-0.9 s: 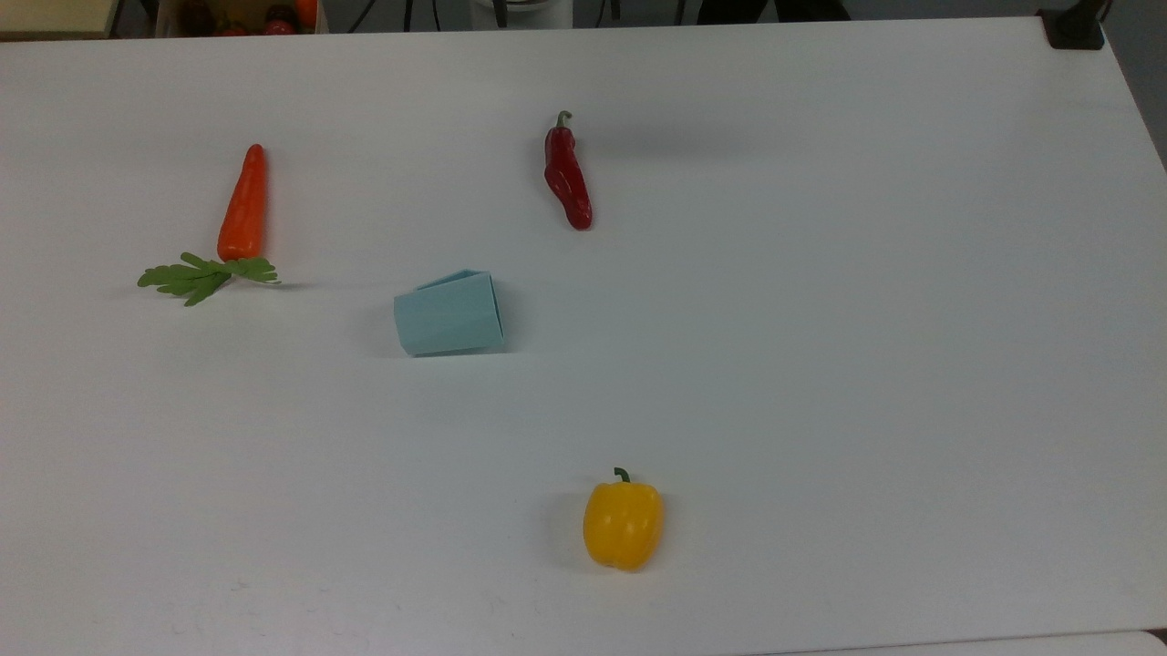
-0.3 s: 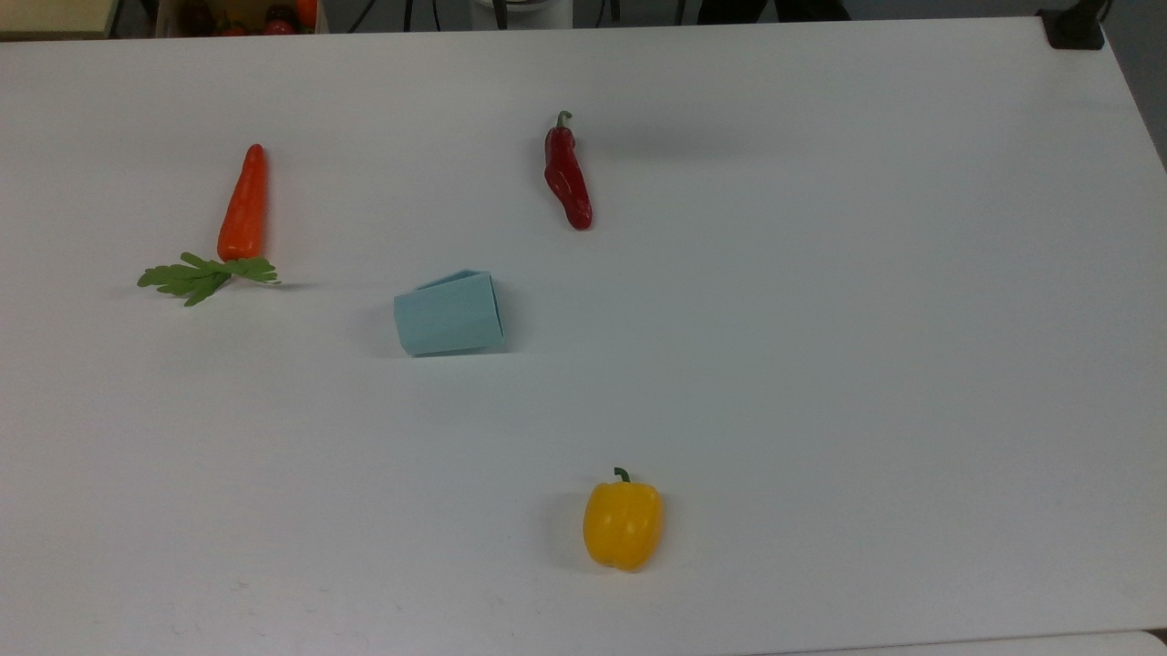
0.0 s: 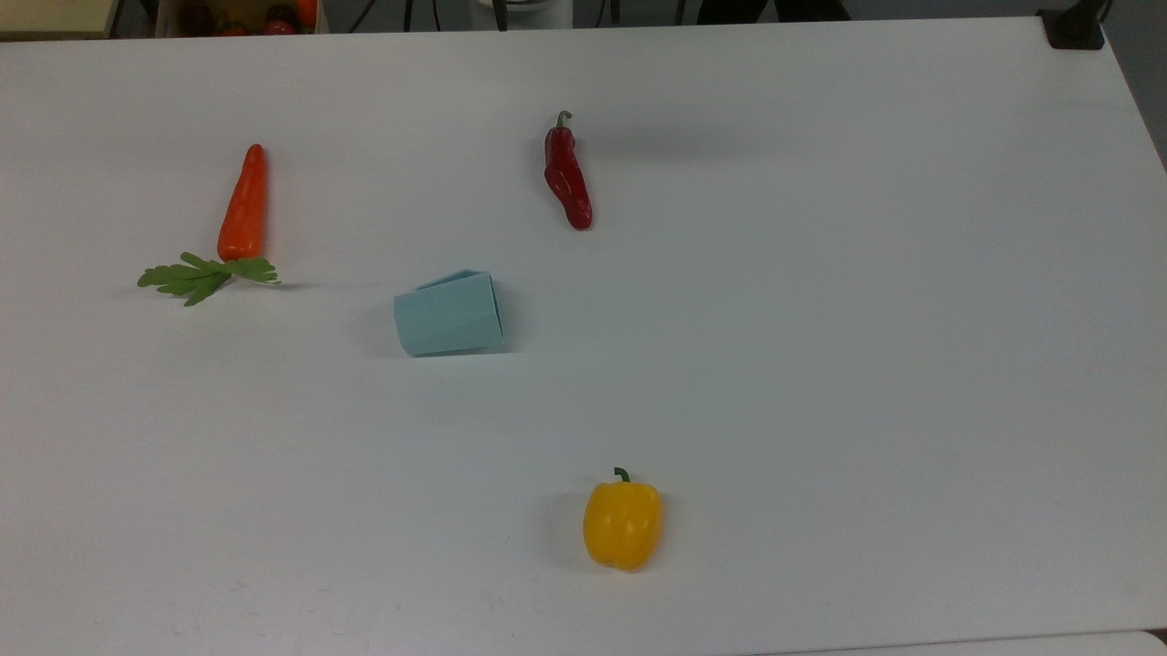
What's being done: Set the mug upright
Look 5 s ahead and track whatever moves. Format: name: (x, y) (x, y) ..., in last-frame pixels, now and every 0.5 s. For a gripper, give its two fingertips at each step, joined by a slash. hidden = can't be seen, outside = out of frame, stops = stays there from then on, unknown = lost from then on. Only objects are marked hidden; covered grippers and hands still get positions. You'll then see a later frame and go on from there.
light blue faceted mug: (450, 313) (450, 313) (450, 313) (450, 313) (450, 313) (450, 313) (445, 315) (475, 297) (522, 273) (577, 252) (593, 255)
gripper: (508, 27)/(608, 21) (481, 37)/(581, 34) (467, 132)/(560, 129) (484, 218)/(569, 227) (487, 278)/(559, 297) (432, 294)/(498, 314) (417, 304)/(448, 313) (434, 294)/(444, 297) (475, 263)/(484, 265) (551, 248)/(560, 248) (553, 272)/(562, 271)

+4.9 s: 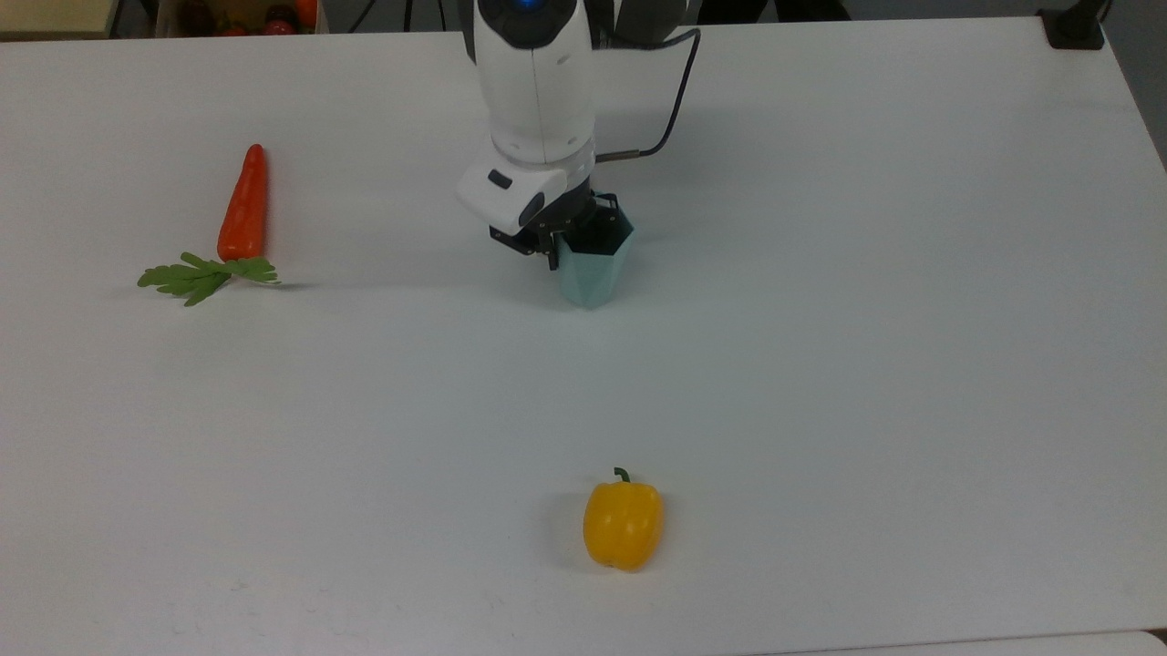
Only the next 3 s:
gripper: (557, 263)/(566, 261) (550, 280)/(565, 277) (521, 279)/(593, 266) (506, 156)/(598, 144) outside outside (438, 10)/(540, 7)

